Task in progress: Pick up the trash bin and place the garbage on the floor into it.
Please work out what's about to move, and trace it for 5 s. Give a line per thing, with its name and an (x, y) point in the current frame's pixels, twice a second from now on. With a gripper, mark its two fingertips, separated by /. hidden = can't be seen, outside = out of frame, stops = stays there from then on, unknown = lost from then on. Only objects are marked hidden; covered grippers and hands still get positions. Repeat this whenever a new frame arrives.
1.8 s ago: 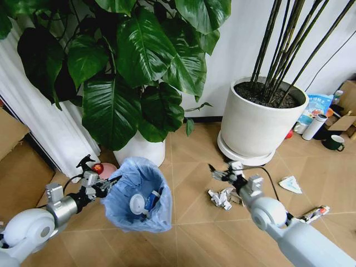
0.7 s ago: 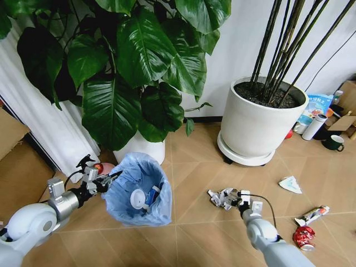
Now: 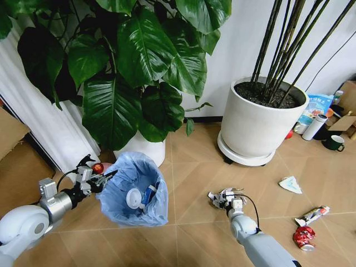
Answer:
trash bin with blue liner: (133, 190) (133, 189) (134, 190) (137, 190) (145, 187) (149, 191) (149, 196) (148, 201) (146, 199) (145, 197) (144, 195)
crumpled paper scrap: (226, 198) (230, 198) (233, 199) (240, 186) (232, 156) (215, 142) (197, 138) (170, 142) (151, 155) (149, 175) (148, 195)
robot's left gripper: (116, 172)/(116, 172) (115, 173)/(116, 173) (116, 172)/(116, 172) (120, 171)/(120, 171) (130, 166)/(130, 166) (133, 174)/(133, 174) (133, 179)/(133, 179) (132, 181)/(132, 181) (130, 180)/(130, 180) (130, 178)/(130, 178) (128, 175)/(128, 175)
robot's right gripper: (230, 195)/(215, 196) (228, 197)/(221, 197) (230, 195)/(230, 195) (237, 183)/(237, 183) (232, 158)/(232, 158) (211, 145)/(211, 145) (196, 147)/(196, 148) (166, 154)/(166, 154) (150, 166)/(150, 166) (144, 178)/(144, 179) (146, 175)/(145, 191)

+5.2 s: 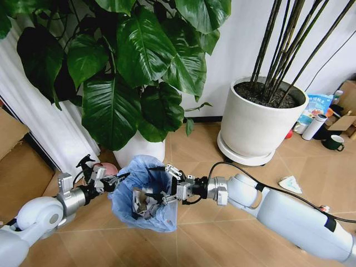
trash bin with blue liner: (144, 194) (143, 194) (137, 190) stops
crumpled paper scrap: (147, 203) (143, 203) (137, 201) stops
crushed red can: hidden (304, 238) hidden (304, 238) (302, 238) (300, 238) (298, 238) (285, 239) (272, 240) (254, 240) (238, 241)
long snack wrapper: (313, 215) (313, 215) (313, 215) (313, 215) (311, 215) (309, 215) (306, 215) (294, 216) (282, 217) (266, 217) (250, 218)
pale blue face mask: (290, 185) (290, 185) (290, 185) (290, 185) (289, 185) (287, 184) (285, 184) (275, 185) (265, 186) (251, 186) (238, 186)
robot's left gripper: (128, 175)/(128, 175) (126, 176)/(127, 176) (120, 173)/(120, 173) stops
robot's right gripper: (150, 173)/(148, 195) (183, 136)/(171, 159) (245, 136)/(225, 142) (289, 171)/(266, 171) (290, 180)/(267, 180) (289, 182)/(266, 181) (288, 181)/(265, 181) (289, 182)/(266, 181) (289, 182)/(266, 182) (289, 181)/(266, 181) (284, 182)/(262, 183)

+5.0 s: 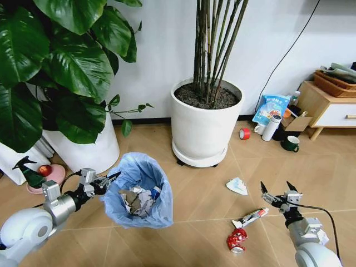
trash bin with blue liner: (138, 191) (135, 192) (133, 190) (133, 190) (133, 190) (136, 191) (139, 192) (146, 185) (155, 181) (158, 175) (159, 175)
crumpled paper scrap: (137, 201) (133, 202) (132, 201) (132, 201) (132, 201) (135, 202) (138, 203) (144, 195) (153, 190) (156, 185) (157, 184)
crushed red can: (238, 241) (239, 241) (239, 241) (239, 241) (241, 229) (246, 209) (250, 190) (233, 159) (203, 137) (175, 136) (166, 144)
robot's left gripper: (119, 174)/(119, 174) (117, 175)/(117, 175) (115, 174)/(115, 174) (114, 174)/(114, 174) (112, 173)/(112, 173) (112, 171)/(113, 171) (121, 175)/(121, 175) (133, 164)/(133, 164) (138, 165)/(138, 165) (141, 159)/(141, 159) (143, 158)/(143, 158)
robot's right gripper: (284, 182)/(262, 183) (256, 203)/(236, 201) (251, 231)/(231, 225) (249, 243)/(230, 237) (240, 239)/(228, 235) (238, 230)/(235, 229) (246, 189)/(243, 189) (220, 144)/(217, 144) (193, 132)/(191, 133) (166, 130)/(164, 131) (155, 141)/(153, 143)

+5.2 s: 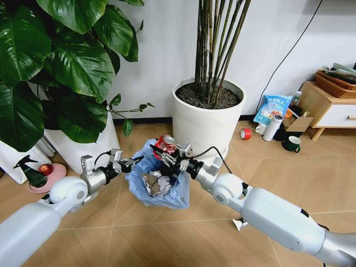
trash bin with blue liner: (159, 174) (157, 174) (155, 175) (150, 177) (151, 176) (151, 175) (149, 175) (145, 174) (145, 173) (145, 175) (148, 179)
crumpled paper scrap: (156, 184) (155, 184) (153, 184) (148, 186) (149, 185) (150, 184) (148, 184) (144, 184) (144, 183) (144, 184) (147, 188)
crushed red can: (165, 147) (161, 171) (157, 191) (152, 194) (153, 193) (153, 192) (152, 192) (148, 192) (147, 191) (148, 192) (151, 196)
long snack wrapper: (251, 219) (251, 219) (251, 219) (251, 219) (251, 219) (251, 219) (251, 219) (252, 219) (252, 214) (254, 198) (237, 166)
robot's left gripper: (142, 158)/(142, 158) (141, 157)/(141, 157) (140, 158)/(140, 158) (133, 161)/(133, 161) (134, 159)/(134, 159) (134, 159)/(135, 159) (133, 158)/(133, 158) (128, 158)/(128, 158) (128, 157)/(128, 157) (127, 158)/(127, 158) (131, 161)/(131, 161)
robot's right gripper: (157, 142)/(153, 146) (162, 145)/(150, 159) (162, 148)/(149, 168) (202, 138)/(185, 145) (243, 173)/(225, 177) (265, 206)/(245, 202) (266, 223)/(246, 217) (254, 222)/(239, 216) (250, 221)/(245, 219) (255, 215)/(255, 215) (241, 172)/(241, 172)

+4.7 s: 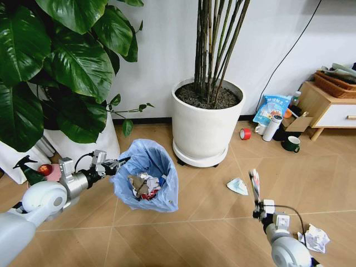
trash bin with blue liner: (145, 176) (150, 181) (154, 181) (157, 182) (159, 181) (160, 180) (157, 178) (152, 177) (148, 177) (145, 178) (143, 178)
crumpled paper scrap: (144, 185) (149, 190) (153, 190) (156, 190) (158, 190) (158, 189) (155, 189) (151, 187) (148, 188) (145, 188) (143, 188)
crushed red can: (148, 193) (153, 198) (156, 199) (160, 200) (162, 200) (162, 197) (159, 196) (155, 195) (152, 196) (149, 197) (147, 197)
long snack wrapper: (256, 190) (224, 150) (190, 134) (166, 136) (155, 140) (157, 168) (153, 175) (147, 173) (143, 173) (140, 174) (138, 174)
robot's left gripper: (128, 159)/(128, 159) (134, 163)/(134, 163) (138, 163)/(138, 163) (141, 164)/(141, 164) (143, 162)/(144, 162) (143, 161)/(143, 161) (139, 160)/(139, 160) (134, 159)/(134, 159) (128, 162)/(128, 162) (127, 160)/(127, 160) (125, 160)/(125, 160)
robot's right gripper: (255, 202)/(255, 202) (228, 161)/(228, 161) (190, 148)/(190, 148) (166, 151)/(166, 151) (158, 156)/(158, 156) (162, 151)/(156, 160) (195, 131)/(180, 143) (250, 145)/(231, 148) (251, 175)/(234, 178) (248, 184)/(231, 186) (236, 181)/(227, 183)

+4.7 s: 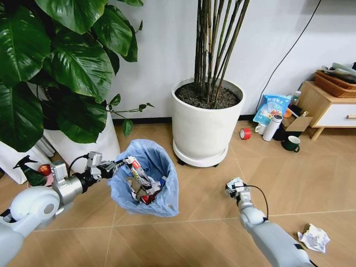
trash bin with blue liner: (144, 178) (143, 177) (141, 177) (142, 178) (146, 181) (151, 181) (155, 179) (158, 178) stops
crumpled paper scrap: (144, 189) (142, 188) (140, 188) (141, 188) (145, 191) (150, 191) (154, 189) (157, 188) (158, 188) (158, 189) (157, 190)
crushed red can: (147, 197) (146, 197) (144, 196) (145, 197) (149, 200) (154, 199) (158, 197) (161, 196) (163, 196) (162, 197) (161, 199)
long snack wrapper: (139, 174) (138, 174) (136, 173) (137, 174) (141, 177) (146, 177) (151, 175) (153, 174) (155, 173) (154, 174) (154, 175)
pale blue face mask: (238, 186) (240, 186) (242, 186) (239, 176) (220, 152) (197, 137) (175, 147) (170, 159) (174, 166) (173, 174) (172, 181)
robot's left gripper: (126, 160)/(126, 160) (124, 160)/(124, 160) (123, 159)/(123, 159) (123, 158)/(123, 158) (126, 161)/(126, 161) (136, 163)/(136, 163) (139, 162)/(139, 162) (142, 160)/(142, 160) (143, 158)/(143, 158) (144, 159)/(144, 159) (141, 161)/(141, 161)
robot's right gripper: (241, 183)/(227, 185) (236, 181)/(231, 182) (236, 189)/(236, 189) (242, 178)/(242, 178) (228, 157)/(228, 157) (205, 137)/(205, 137) (181, 158)/(180, 158) (176, 168)/(176, 168) (178, 163)/(175, 172) (180, 159)/(172, 180) (219, 129)/(203, 142)

